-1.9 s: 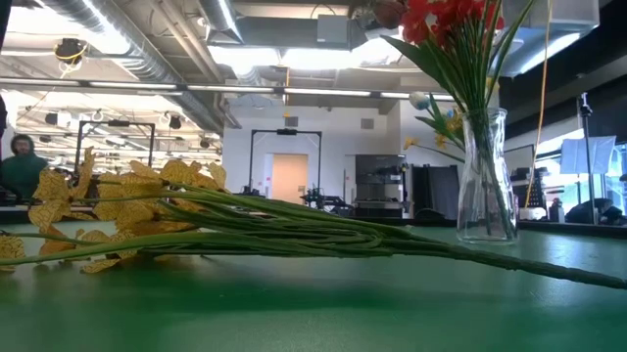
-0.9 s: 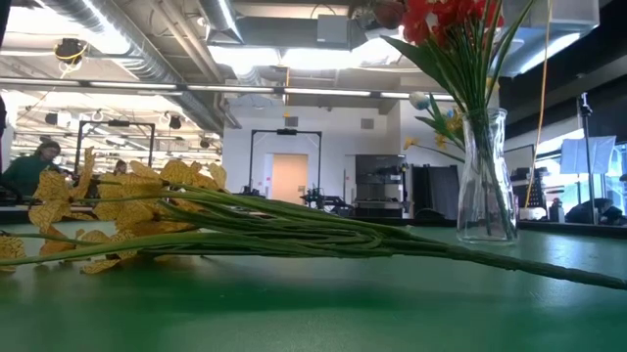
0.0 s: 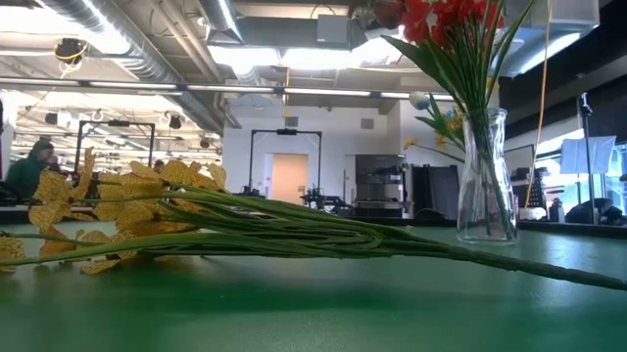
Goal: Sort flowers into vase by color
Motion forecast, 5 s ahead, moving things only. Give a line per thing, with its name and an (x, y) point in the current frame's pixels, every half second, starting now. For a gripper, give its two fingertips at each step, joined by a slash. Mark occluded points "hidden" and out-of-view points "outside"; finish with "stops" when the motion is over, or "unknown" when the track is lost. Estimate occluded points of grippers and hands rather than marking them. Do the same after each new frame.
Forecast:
single long-stemmed flower with broad leaves: hidden (531, 15) (576, 15) hidden (525, 25) (514, 40) (507, 54) (506, 66) (504, 80) (501, 100) (500, 110)
robot's right gripper: outside outside outside outside outside outside outside (500, 19)/(499, 19) (510, 10)/(499, 24) outside outside

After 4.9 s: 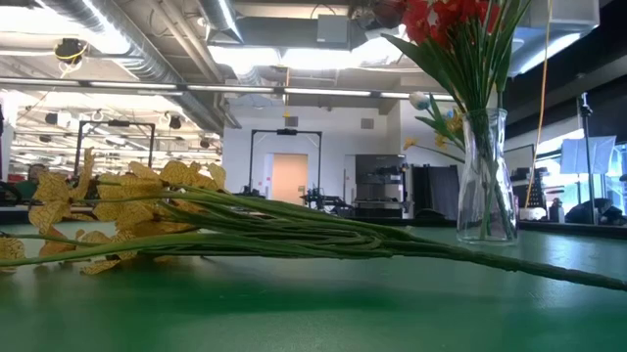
robot's right gripper: outside outside outside outside outside (533, 18)/(481, 82) (420, 288)/(413, 286) (424, 294)/(423, 293) (486, 69)/(483, 74) outside outside

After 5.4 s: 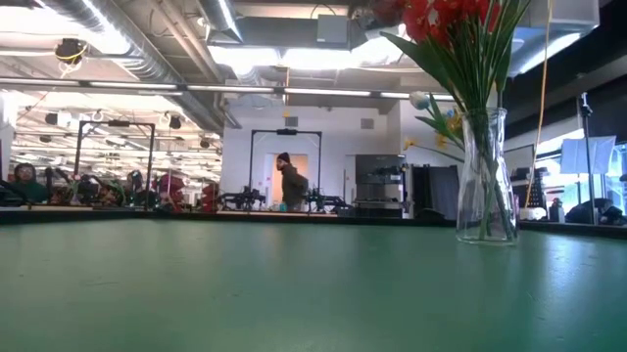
yellow orchid bunch: hidden hidden (460, 20) (481, 48) (487, 61) (489, 68) (487, 68) (485, 64) (485, 51) (485, 39) (472, 34)
robot's left gripper: outside outside outside outside (300, 8)/outside (306, 14)/(308, 1) (313, 14)/(315, 1) (355, 16)/(357, 4) outside outside outside
robot's right gripper: outside outside (469, 82)/(469, 82) (491, 104)/(491, 104) (499, 117)/(500, 117) (505, 110)/(506, 111) (500, 123)/(501, 124) (483, 88)/(483, 89) (483, 35)/(484, 36) (459, 33)/(459, 34) (430, 35)/(430, 36)

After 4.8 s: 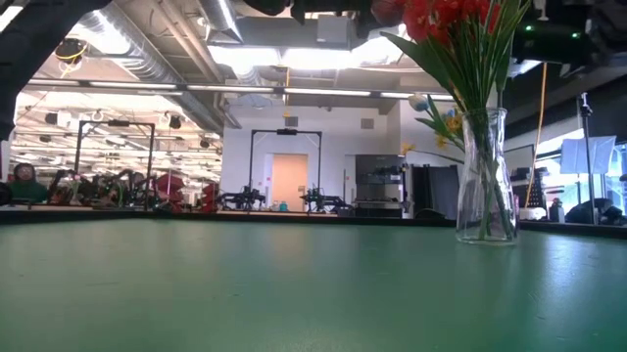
yellow orchid bunch: (475, 34) (466, 34) (465, 34) (456, 32) (446, 29) (447, 29) (449, 29) (462, 51) (477, 75) (493, 99) (495, 109)
robot's left gripper: outside (410, 1)/outside outside outside outside (428, 5)/(428, 5) (423, 10)/(430, 1) outside outside outside (342, 24)/(349, 11)
robot's right gripper: (438, 31)/(438, 32) (426, 29)/(426, 30) (427, 27)/(426, 31) (426, 13)/(423, 29) (419, 7)/(417, 17) (421, 14)/(420, 19) (422, 18)/(422, 19) (451, 19)/(451, 19) (494, 61)/(494, 61) (491, 102)/(492, 102) (490, 107)/(490, 108)

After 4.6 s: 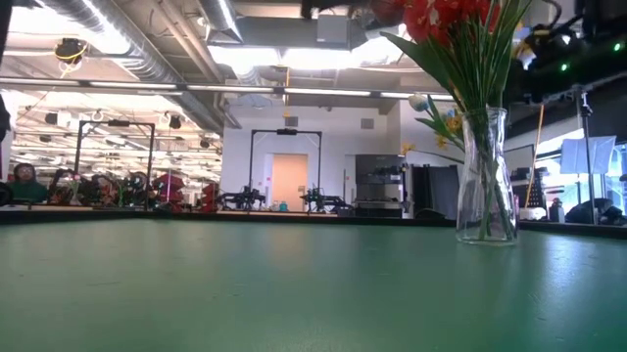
yellow orchid bunch: (495, 103) (495, 110) (495, 117) (499, 124) (505, 132) (502, 136) (498, 138) stops
pink ribbed glass vase: (498, 210) (502, 211) (506, 211) (515, 211) (529, 212) stops
robot's left gripper: outside (341, 27)/(348, 14) (341, 29)/(348, 15) (341, 30)/(348, 17) (341, 32)/(348, 18) (341, 32)/(348, 18) (341, 34)/(348, 21) (340, 38)/(347, 25) (342, 34)/(349, 20) outside outside
robot's right gripper: (491, 103)/(491, 103) (490, 104)/(490, 104) (491, 111)/(491, 111) (494, 123)/(495, 123) (501, 138)/(501, 138) (491, 141)/(498, 141) (487, 141)/(503, 141) (490, 114)/(509, 119) (505, 67)/(518, 83) outside/(541, 3) (536, 13)/(534, 19)

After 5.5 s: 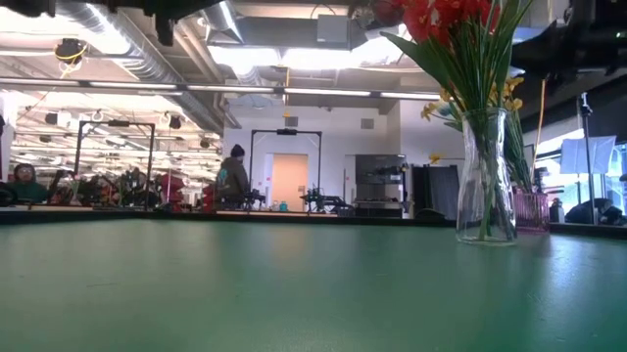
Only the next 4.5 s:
robot's left gripper: outside (207, 3)/(207, 3) (205, 20)/(205, 20) (190, 58)/(190, 58) (182, 65)/(182, 65) (164, 87)/(164, 87) stops
robot's right gripper: (501, 56)/(501, 57) (488, 81)/(488, 82) (482, 112)/(482, 112) (482, 118)/(481, 118) (481, 123)/(482, 123) stops

